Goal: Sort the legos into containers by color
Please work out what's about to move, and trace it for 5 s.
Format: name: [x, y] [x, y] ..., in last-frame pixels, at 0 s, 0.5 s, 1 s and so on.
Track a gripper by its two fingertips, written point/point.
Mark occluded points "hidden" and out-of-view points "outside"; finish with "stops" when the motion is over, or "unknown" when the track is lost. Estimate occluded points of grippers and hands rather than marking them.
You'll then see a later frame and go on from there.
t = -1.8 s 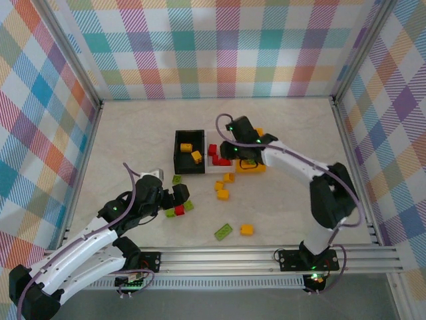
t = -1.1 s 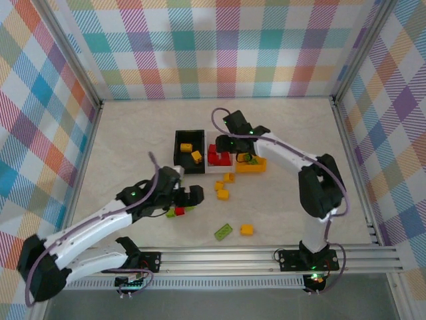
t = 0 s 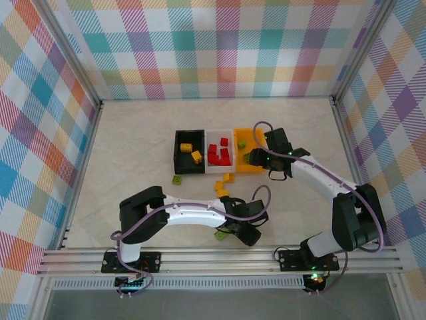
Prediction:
long green lego brick: [223, 232] [223, 232] [223, 232] hidden hidden hidden hidden hidden [228, 219] hidden hidden
robot's left gripper: [241, 227]/[252, 238] [239, 226]/[245, 232] [215, 195]/[222, 199] [191, 152]/[199, 152] [187, 148]/[206, 145] [177, 150]/[200, 145] [167, 177]/[188, 170] [165, 177]/[186, 171] stops
robot's right gripper: [254, 158]/[268, 161] [254, 158]/[268, 161] [253, 158]/[267, 161] [252, 163]/[265, 165] [230, 197]/[244, 194] [219, 233]/[232, 224] [210, 241]/[228, 226] [217, 226]/[236, 215] [224, 215]/[245, 204] [223, 220]/[240, 210] [225, 215]/[238, 208]

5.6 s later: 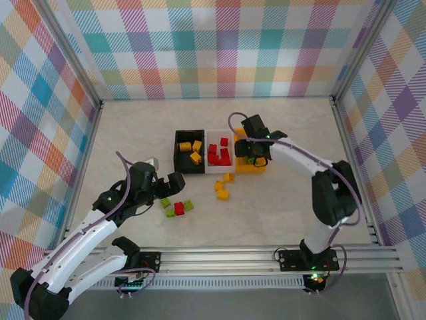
yellow lego brick: [223, 195] [223, 195] [223, 195] hidden hidden hidden hidden hidden [184, 152] stops
robot's left gripper: [159, 186]/[180, 179] [160, 188]/[180, 180] [160, 191]/[181, 183] [160, 193]/[181, 185] [159, 192]/[180, 185] [156, 196]/[177, 188] [155, 199]/[176, 191] [157, 209]/[173, 202] [158, 201]/[170, 195] [161, 200]/[167, 197] [187, 168]/[192, 166]
robot's right gripper: [239, 150]/[253, 150] [235, 142]/[258, 141] [217, 188]/[236, 183] [216, 197]/[233, 192] [219, 194]/[229, 191] [189, 159]/[199, 155] [180, 149]/[198, 143] [195, 158]/[214, 152] [205, 163]/[224, 157] [212, 162]/[232, 158] [237, 163]/[258, 163]

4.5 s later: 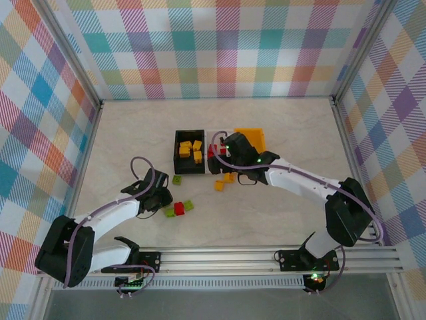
robot's left gripper: [161, 200]/[167, 197] [188, 167]/[193, 165] [232, 142]/[237, 141] [239, 139]/[253, 138] [202, 159]/[217, 157] [165, 193]/[180, 189] [157, 211]/[171, 206] [162, 214]/[175, 209] [165, 212]/[174, 208] [157, 219]/[170, 215] [165, 210]/[172, 208]
robot's right gripper: [213, 162]/[232, 157] [238, 164]/[258, 163] [249, 172]/[271, 172] [251, 173]/[273, 174] [247, 175]/[268, 175] [244, 175]/[264, 176] stops

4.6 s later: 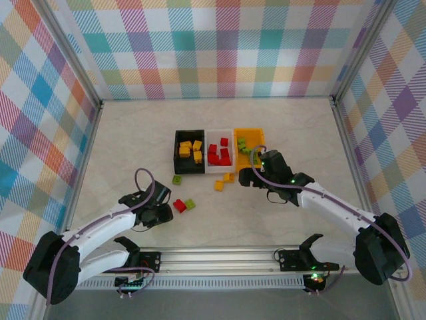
robot's left gripper: [158, 219]/[168, 215] [171, 201]/[178, 199] [226, 146]/[233, 144] [240, 140]/[252, 139] [222, 146]/[238, 144] [158, 178]/[179, 171] [137, 189]/[158, 179] [135, 193]/[157, 181] [139, 194]/[160, 183] [150, 189]/[170, 178] [163, 192]/[181, 182]
robot's right gripper: [243, 175]/[263, 175] [243, 175]/[264, 175] [244, 177]/[265, 177] [246, 177]/[267, 177] [240, 183]/[260, 182] [193, 200]/[210, 190] [174, 204]/[185, 194] [173, 208]/[183, 197] [180, 209]/[186, 203] [200, 195]/[206, 191] [216, 147]/[223, 146]

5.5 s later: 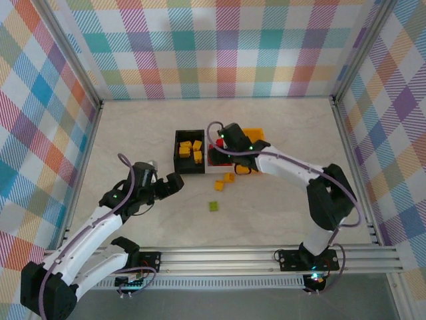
green lego brick: [214, 206] [214, 206] hidden hidden hidden hidden [240, 157] stops
yellow lego brick: [219, 185] hidden hidden hidden [219, 185] [219, 185] hidden hidden hidden [181, 159] [181, 158]
robot's left gripper: [161, 191]/[180, 181] [158, 191]/[177, 181] [157, 191]/[177, 181] [159, 193]/[178, 183] [162, 193]/[181, 183] [183, 191]/[203, 187] [209, 184]/[227, 186] [213, 184]/[221, 186] [195, 168]/[203, 168] [181, 152]/[195, 149] [201, 159]/[220, 158]
robot's right gripper: [213, 156]/[230, 152] [205, 203]/[222, 196] [210, 203]/[219, 199] [221, 181]/[229, 178] [241, 150]/[251, 150] [239, 151]/[257, 150] [247, 162]/[264, 162] [248, 161]/[265, 161] [248, 164]/[266, 164] stops

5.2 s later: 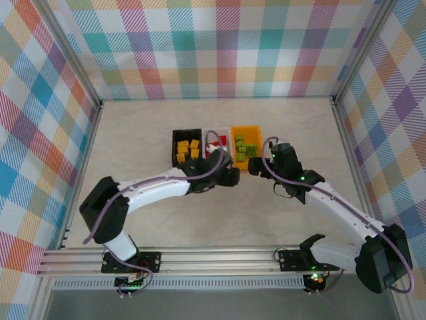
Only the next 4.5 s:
robot's left gripper: [214, 171]/[234, 173] [221, 179]/[238, 182] [224, 177]/[233, 179] [200, 154]/[209, 152] [182, 151]/[194, 147] [172, 156]/[190, 150] [165, 189]/[183, 185] [168, 181]/[183, 179] [174, 178]/[181, 177] [211, 157]/[218, 156]

